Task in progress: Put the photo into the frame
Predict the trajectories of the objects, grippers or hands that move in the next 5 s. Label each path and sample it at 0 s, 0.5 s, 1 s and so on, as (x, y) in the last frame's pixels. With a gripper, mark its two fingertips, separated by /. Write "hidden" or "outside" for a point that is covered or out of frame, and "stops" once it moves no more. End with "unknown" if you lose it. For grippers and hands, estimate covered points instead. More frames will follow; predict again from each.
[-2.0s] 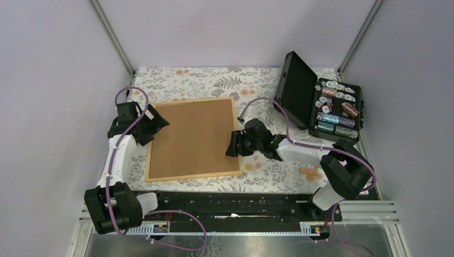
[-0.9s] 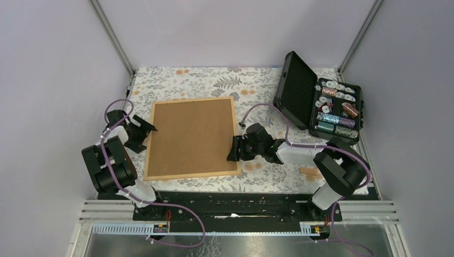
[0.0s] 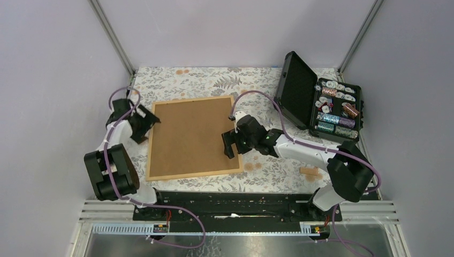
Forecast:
light wooden picture frame: (194, 138) (194, 138) (196, 137) (199, 137) (205, 136) (208, 136) (208, 136) (208, 136) (207, 135) (207, 138) (209, 143)
brown backing board: (194, 138) (194, 138) (196, 137) (199, 137) (205, 136) (208, 136) (208, 136) (208, 136) (207, 135) (207, 138) (209, 143)
robot's left gripper: (148, 137)/(159, 122) (175, 94)/(186, 84) (140, 129)/(152, 115) (152, 151)/(161, 135) (163, 154)/(175, 139) (161, 157)/(173, 142) (167, 154)/(181, 140) (178, 91)/(189, 81) (183, 94)/(195, 85) (165, 121)/(177, 109) (163, 133)/(174, 120)
robot's right gripper: (226, 152)/(241, 144) (234, 157)/(249, 155) (233, 155)/(248, 154) (231, 151)/(246, 150) (243, 143)/(259, 142) (245, 144)/(259, 143) (240, 149)/(253, 147) (231, 169)/(242, 171) (231, 166)/(243, 170) (239, 145)/(252, 149) (244, 154)/(254, 157)

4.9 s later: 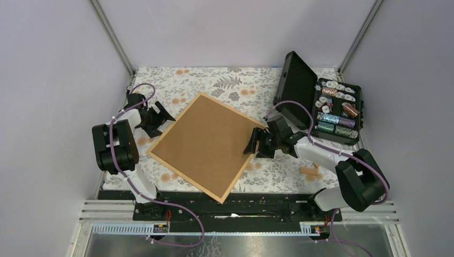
robot's left gripper: (162, 133)/(174, 120) (163, 133)/(174, 120) (163, 132)/(174, 119) (163, 126)/(175, 115) (164, 125)/(175, 114) (168, 129)/(180, 117) (166, 128)/(177, 115) (176, 124)/(186, 111) (177, 123)/(187, 110) stops
robot's right gripper: (244, 152)/(256, 155) (241, 154)/(248, 158) (238, 154)/(244, 157) (231, 156)/(238, 158) (229, 159)/(238, 159) (220, 152)/(235, 148) (248, 130)/(260, 133) (246, 133)/(257, 136) (249, 138)/(261, 141) (254, 142)/(261, 146) (250, 139)/(256, 144)

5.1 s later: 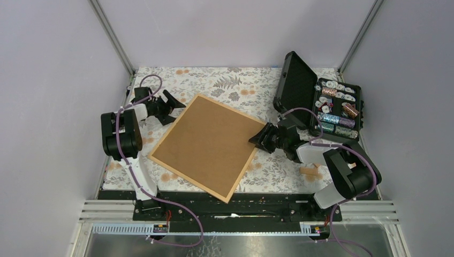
robot's left gripper: (177, 119)/(186, 107) (177, 117)/(185, 105) (176, 116)/(184, 104) (175, 120)/(187, 110) (163, 118)/(181, 110) (229, 141)/(246, 150) (237, 153)/(252, 165) (235, 153)/(248, 163) (235, 153)/(245, 160) (227, 147)/(238, 155) (201, 136)/(220, 134)
robot's right gripper: (249, 139)/(255, 144) (247, 140)/(252, 145) (243, 142)/(249, 146) (236, 130)/(241, 133) (248, 136)/(261, 139) (264, 151)/(275, 156) (268, 152)/(279, 159) (268, 155)/(278, 162) (267, 155)/(277, 162) (264, 155)/(274, 163) (260, 135)/(268, 141)

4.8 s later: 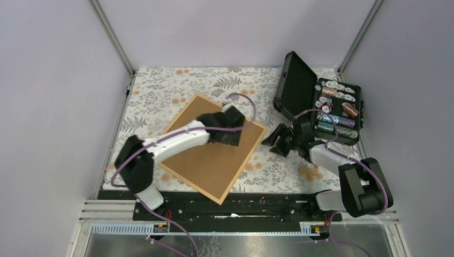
light wooden picture frame: (208, 144) (207, 144) (207, 143) (201, 141) (195, 139) (193, 134) (192, 130) (195, 126) (200, 127) (202, 130) (203, 131)
brown backing board: (208, 144) (207, 144) (207, 143) (201, 141) (195, 139) (193, 134) (192, 130) (195, 126) (200, 127) (202, 130) (203, 131)
robot's left gripper: (217, 137)/(234, 141) (182, 155)/(198, 144) (181, 176)/(194, 159) (175, 174)/(187, 157) (171, 176)/(184, 160) (161, 162)/(174, 147) (161, 161)/(173, 146) (163, 153)/(174, 138) (158, 142)/(170, 129) (159, 149)/(171, 135) (163, 153)/(175, 138)
robot's right gripper: (262, 142)/(270, 149) (246, 127)/(258, 126) (240, 146)/(253, 143) (239, 163)/(251, 161) (221, 155)/(233, 157) (216, 147)/(232, 142) (219, 98)/(236, 95) (223, 106)/(238, 105) (232, 128)/(248, 127) (230, 131)/(246, 129) (234, 135)/(249, 133)

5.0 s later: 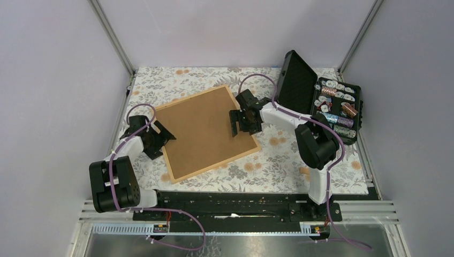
light wooden picture frame: (203, 131) (203, 131) (203, 131) (199, 130) (189, 128) (199, 126) (205, 129) (209, 130) stops
brown backing board: (203, 131) (203, 131) (203, 131) (199, 128) (186, 120) (183, 112) (186, 112) (197, 115) (204, 118) (205, 110) (205, 94)
white photo sheet: hidden hidden hidden (199, 130) (189, 128) (199, 126) (205, 129) (209, 130) stops
robot's left gripper: (163, 153)/(175, 138) (163, 153)/(175, 139) (163, 153)/(175, 138) (160, 151)/(171, 137) (152, 151)/(164, 137) (153, 148)/(164, 133) (160, 146)/(170, 131) (166, 152)/(177, 138) (167, 153)/(177, 138) (167, 154)/(178, 140) (158, 136)/(170, 122)
robot's right gripper: (234, 135)/(250, 133) (236, 136)/(252, 135) (235, 136)/(250, 135) (231, 125)/(245, 129) (223, 102)/(227, 110) (211, 97)/(211, 103) (192, 116)/(194, 123) (211, 114)/(220, 120) (220, 114)/(227, 117) (225, 109)/(226, 109) (226, 101)/(226, 101)

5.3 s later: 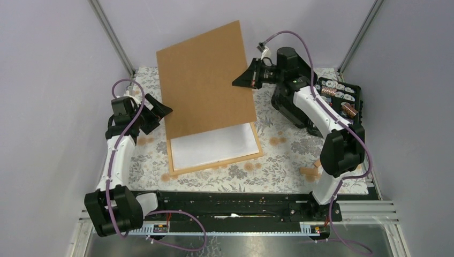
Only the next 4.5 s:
brown backing board: (205, 83) (205, 80) (204, 85) (206, 87) (203, 84) (201, 88) (202, 96) (203, 104) (202, 107) (202, 113)
robot's left gripper: (159, 122)/(171, 109) (152, 105)/(159, 91) (153, 108)/(161, 93) (152, 116)/(161, 101) (156, 101)/(158, 86) (157, 91)/(157, 79) (161, 101)/(161, 89) (162, 107)/(164, 96) (160, 109)/(163, 96) (160, 117)/(163, 105)
robot's right gripper: (232, 83)/(232, 83) (234, 85)/(234, 85) (234, 85)/(234, 85) (234, 85)/(234, 85) (234, 84)/(234, 84) (232, 88)/(232, 88) (233, 102)/(233, 102) (234, 108)/(234, 108) (234, 112)/(235, 112) (233, 118)/(234, 118)

